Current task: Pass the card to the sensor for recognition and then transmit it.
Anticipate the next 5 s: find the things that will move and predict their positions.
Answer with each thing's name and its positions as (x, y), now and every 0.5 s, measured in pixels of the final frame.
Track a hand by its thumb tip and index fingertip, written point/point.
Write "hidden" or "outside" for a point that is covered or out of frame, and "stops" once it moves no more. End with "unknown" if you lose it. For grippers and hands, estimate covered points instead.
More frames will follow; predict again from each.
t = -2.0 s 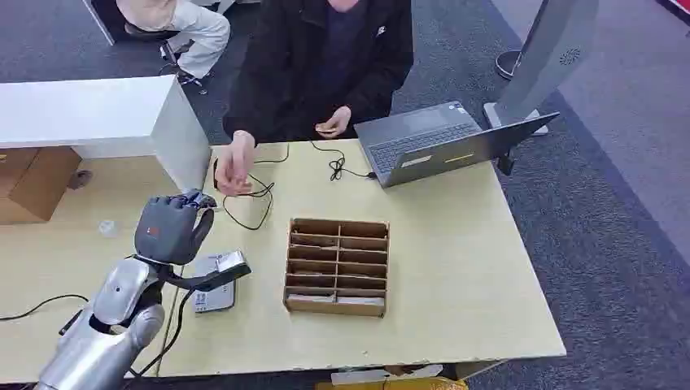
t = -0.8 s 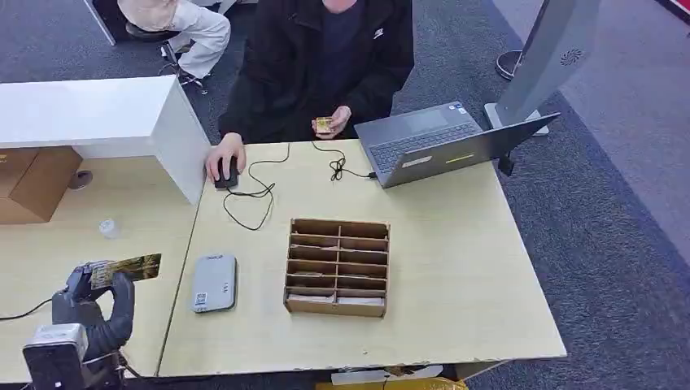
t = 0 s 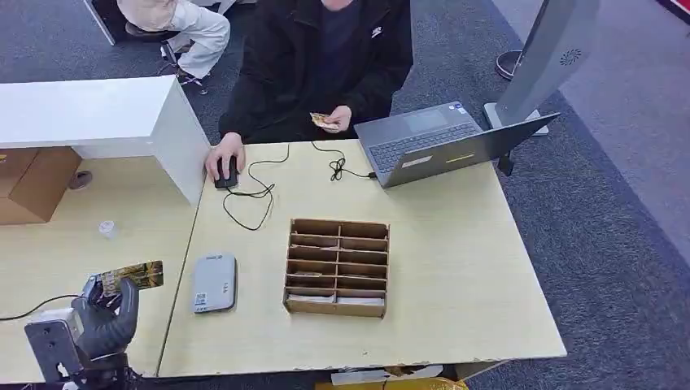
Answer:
dark gold patterned card: (128, 278) (142, 280) (170, 280) (190, 281) (196, 282) (197, 281) (201, 264) (206, 239) (217, 218) (238, 204) (258, 189)
robot hand: (127, 281)/(105, 281) (140, 283)/(119, 284) (166, 283)/(147, 282) (186, 283)/(171, 281) (191, 284)/(179, 281) (191, 282)/(180, 276) (197, 267)/(185, 258) (206, 243)/(191, 234) (220, 223)/(207, 215) (241, 210)/(238, 202) (262, 198)/(268, 190)
human hand on the left: (241, 169)/(226, 178) (241, 169)/(226, 178) (241, 169)/(226, 178) (241, 169)/(226, 178) (241, 169)/(226, 178) (241, 169)/(226, 178) (241, 169)/(226, 178) (241, 169)/(226, 178) (246, 171)/(231, 178) (256, 174)/(243, 180) (266, 178)/(254, 182)

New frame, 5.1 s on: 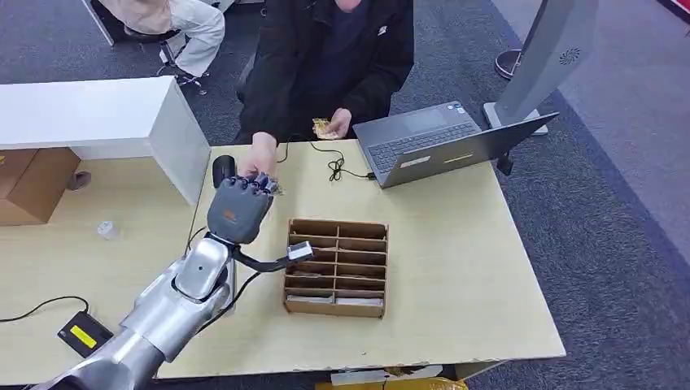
dark gold patterned card: (262, 186) (288, 148) (311, 119) (315, 118) (318, 116) stops
robot hand: (266, 195)/(274, 187) (276, 207)/(284, 165) (279, 218)/(282, 158) (290, 250)/(289, 185) (312, 295)/(323, 228) (312, 302)/(331, 237) (300, 293)/(318, 231) (298, 292)/(315, 231) (300, 291)/(321, 232) (302, 280)/(315, 247) (303, 272)/(311, 259)
human hand on the left: (268, 179)/(257, 182) (287, 147)/(277, 150) (304, 123)/(296, 127) (310, 124)/(303, 131) (312, 122)/(304, 129) (308, 118)/(300, 125) (303, 120)/(295, 126) (231, 156)/(220, 168) (239, 164)/(223, 172) (247, 166)/(231, 175) (252, 168)/(237, 178)
human hand on the right: (328, 128)/(316, 129) (322, 126)/(313, 129) (317, 123)/(310, 127) (317, 120)/(311, 127) (321, 118)/(313, 126) (322, 116)/(312, 122) (322, 116)/(310, 122) (322, 123)/(310, 116) stops

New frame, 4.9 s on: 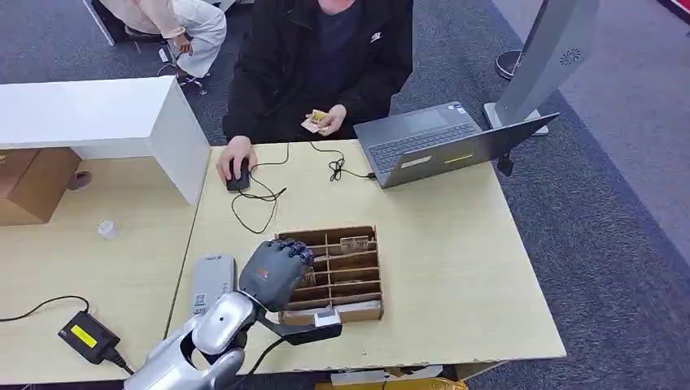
light gold card: (305, 260) hidden (298, 268) (298, 268) (298, 268) (298, 268) (298, 268) (296, 268) (294, 268) (289, 264) (272, 243)
robot hand: (303, 271)/(310, 259) (305, 273)/(314, 261) (278, 246)/(285, 236) (272, 246)/(277, 230) (282, 257)/(289, 214) (287, 270)/(295, 218) (292, 284)/(301, 222) (290, 282)/(298, 235) (287, 277)/(292, 250) (281, 269)/(285, 259) (268, 253)/(269, 244)

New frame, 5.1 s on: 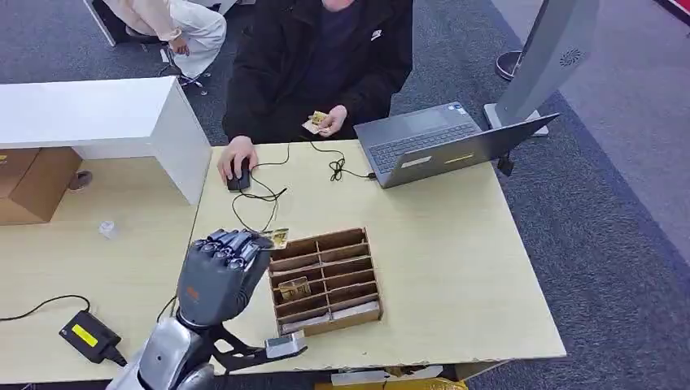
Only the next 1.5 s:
light gold card: (268, 239) (268, 203) (267, 167) (266, 138)
robot hand: (265, 250)/(266, 241) (252, 226)/(250, 207) (238, 203)/(235, 172) (227, 184)/(222, 144)
human hand on the left: (252, 168)/(237, 178) (255, 157)/(246, 165) (258, 145)/(255, 152) (261, 136)/(262, 141)

